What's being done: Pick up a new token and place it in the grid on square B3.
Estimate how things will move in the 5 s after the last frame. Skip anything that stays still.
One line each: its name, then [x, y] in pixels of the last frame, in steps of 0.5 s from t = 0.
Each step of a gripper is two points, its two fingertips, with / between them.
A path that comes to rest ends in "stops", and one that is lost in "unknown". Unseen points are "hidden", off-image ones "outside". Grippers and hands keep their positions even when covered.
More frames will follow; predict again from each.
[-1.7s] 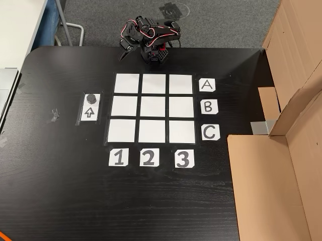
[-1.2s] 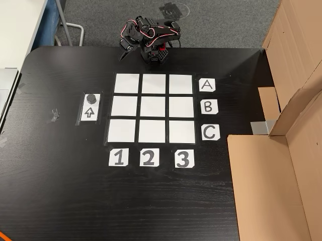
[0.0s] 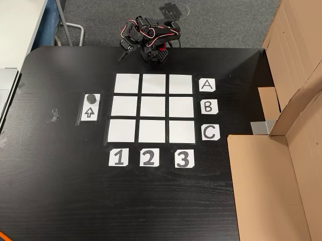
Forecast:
gripper: [115, 61]/[115, 61] [108, 56]/[114, 56] [92, 54]/[102, 54] [87, 62]/[98, 59] [86, 74]/[97, 67] [90, 83]/[100, 75] [91, 88]/[101, 79] [92, 91]/[102, 82] [88, 94]/[98, 86] [89, 99]/[99, 90] [90, 101]/[94, 97]

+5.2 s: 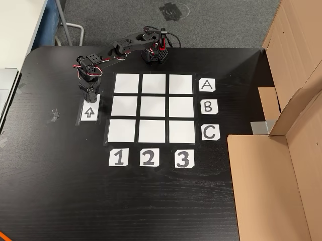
dark round token: [93, 97] [82, 84] [100, 92] [123, 101] [150, 105] [167, 104] [178, 103] stops
gripper: [90, 101]/[94, 97] [78, 87]/[83, 85] [91, 91]/[95, 87] [123, 106]/[125, 101] [153, 110]/[153, 105] [172, 109]/[171, 103] [179, 105]/[177, 99] [179, 106]/[177, 100] [179, 105]/[172, 87] [181, 104]/[173, 83] [184, 99]/[175, 81]

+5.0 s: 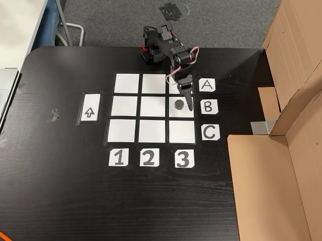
gripper: [184, 99]/[175, 81] [159, 97]/[157, 82] [120, 85]/[128, 74] [100, 67]/[112, 63] [99, 48]/[112, 47] [109, 49]/[122, 48] [113, 52]/[125, 50] [114, 54]/[127, 52] [112, 56]/[113, 56] stops

